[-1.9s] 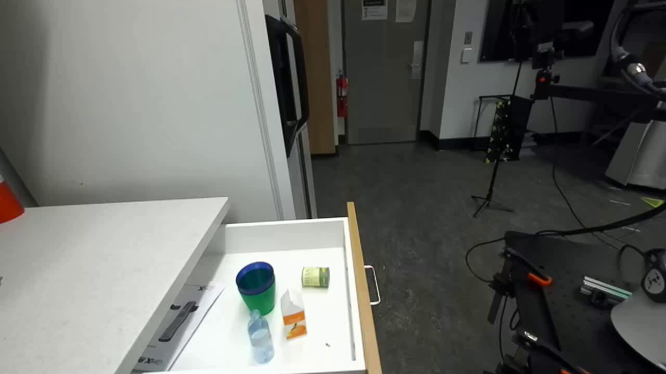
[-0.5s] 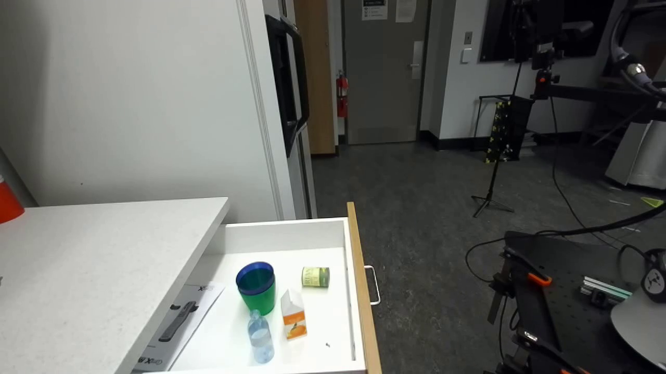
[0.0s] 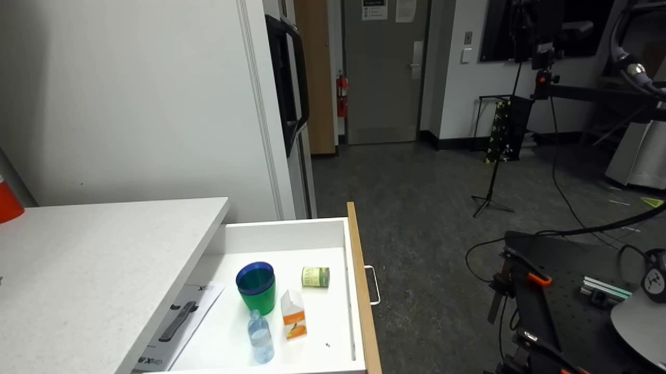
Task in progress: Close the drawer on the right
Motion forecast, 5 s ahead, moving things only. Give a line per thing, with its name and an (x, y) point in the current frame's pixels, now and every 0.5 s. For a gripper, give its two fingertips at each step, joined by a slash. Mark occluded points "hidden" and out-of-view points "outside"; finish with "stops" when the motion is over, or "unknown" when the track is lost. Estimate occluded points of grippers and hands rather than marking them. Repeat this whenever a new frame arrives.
gripper: (522, 60)/(538, 67) (522, 60)/(538, 67) (522, 60)/(538, 67) (521, 63)/(534, 71) (491, 82)/(496, 93) (468, 107)/(469, 121) (466, 110)/(467, 125) (458, 127)/(452, 144) (430, 160)/(422, 181) (424, 171)/(416, 193) (422, 171)/(410, 192)

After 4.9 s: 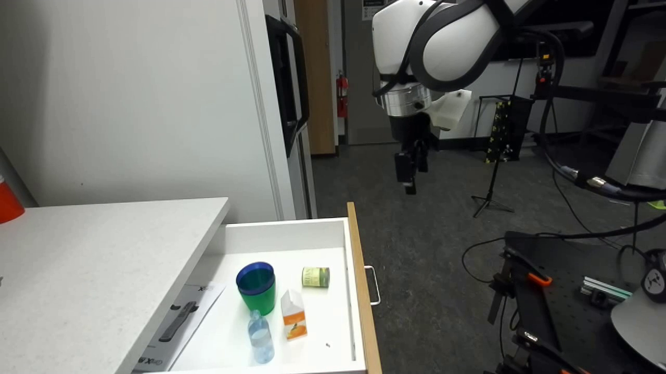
white drawer with wooden front: (268, 297) (268, 297) (268, 297) (268, 297) (268, 297) (268, 297) (268, 297) (268, 297) (268, 297) (255, 298) (232, 299)
stacked green and blue cups: (256, 288) (256, 288) (256, 288) (256, 288) (256, 288) (256, 288) (256, 288) (256, 288) (255, 288) (243, 288) (218, 290)
clear plastic bottle: (260, 338) (260, 338) (260, 338) (260, 338) (260, 338) (260, 338) (260, 338) (260, 338) (259, 338) (244, 338) (215, 340)
orange juice carton: (293, 315) (293, 315) (293, 315) (293, 315) (293, 315) (293, 315) (293, 315) (293, 315) (293, 315) (279, 315) (252, 317)
small green can: (315, 277) (315, 277) (315, 277) (315, 277) (315, 277) (315, 277) (315, 277) (315, 277) (315, 277) (304, 278) (282, 279)
gripper: (422, 170)/(412, 191) (422, 198)/(403, 218) (412, 219)/(395, 241) (405, 228)/(392, 247) (401, 234)/(399, 240) (395, 238)/(395, 239) (382, 241)/(382, 242) (382, 242)/(382, 242) (373, 241)/(373, 241) (354, 245)/(354, 245) (323, 239)/(323, 239)

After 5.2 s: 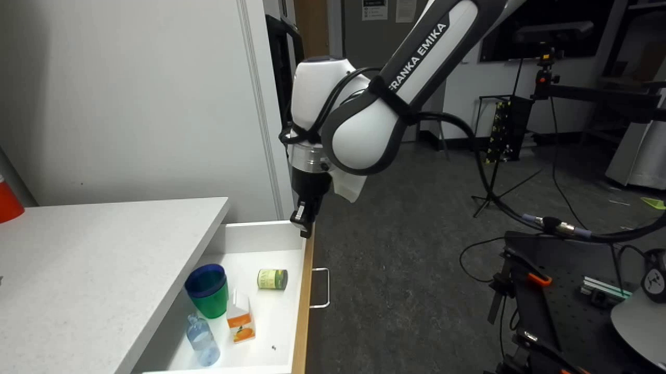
white drawer with wooden front: (222, 299) (219, 299) (219, 299) (219, 299) (219, 299) (217, 299) (208, 300) (185, 301) (177, 301) (169, 302) (161, 302)
stacked green and blue cups: (207, 291) (204, 291) (204, 291) (204, 291) (204, 291) (202, 291) (194, 292) (169, 293) (161, 294) hidden hidden
clear plastic bottle: (202, 341) (199, 341) (199, 341) (199, 341) (199, 341) (197, 341) (186, 342) (159, 343) (151, 344) (153, 347) (154, 351)
orange juice carton: (240, 318) (237, 318) (237, 318) (237, 318) (237, 318) (235, 318) (224, 318) (197, 319) (188, 320) (179, 320) (169, 321)
small green can: (273, 279) (270, 279) (270, 279) (270, 279) (270, 279) (268, 280) (259, 280) (237, 282) (230, 282) (220, 282) (211, 282)
gripper: (306, 234)/(306, 235) (304, 240)/(304, 240) (323, 247)/(323, 247) (336, 266)/(336, 267) (337, 268)/(337, 269) (328, 268)/(328, 268) (305, 269)/(305, 270) (277, 266)/(277, 266) (271, 259)/(271, 259) (274, 262)/(273, 262) (270, 277)/(270, 278)

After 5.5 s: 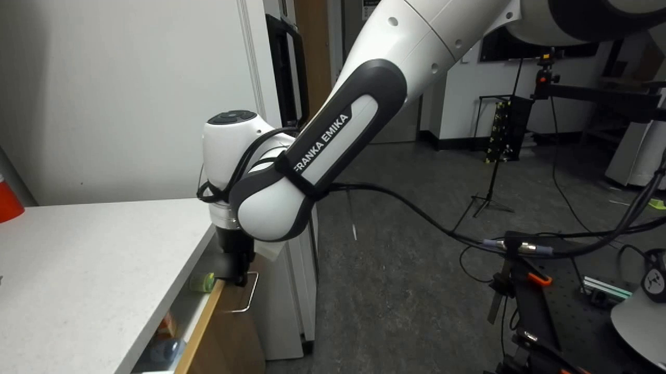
white drawer with wooden front: (153, 302) (143, 303) stops
clear plastic bottle: (156, 354) (142, 356) (142, 356) stops
orange juice carton: (160, 321) (150, 322) stops
small green can: (202, 283) (192, 283) stops
gripper: (243, 282)/(242, 282) (208, 254)/(208, 254) (214, 218)/(213, 219) (222, 244)/(222, 244) (217, 269)/(217, 269) (197, 272)/(197, 273) (195, 269)/(194, 269) (192, 254)/(192, 254) (221, 269)/(221, 269) (235, 275)/(235, 275) (231, 272)/(231, 272)

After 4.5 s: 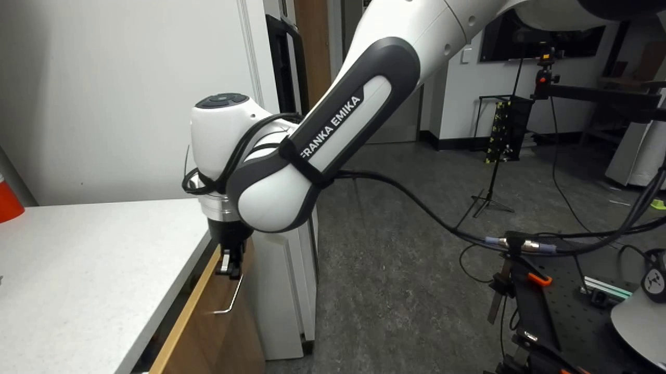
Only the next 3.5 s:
white drawer with wooden front: (138, 303) (138, 303) (138, 303) (138, 303) (138, 303) (136, 303) (126, 304) (114, 304)
gripper: (236, 275)/(236, 275) (231, 272)/(231, 273) (224, 262)/(223, 262) (224, 257)/(224, 258) (226, 278)/(226, 278) (218, 278)/(218, 278) (207, 285)/(207, 286) (192, 288)/(192, 288)

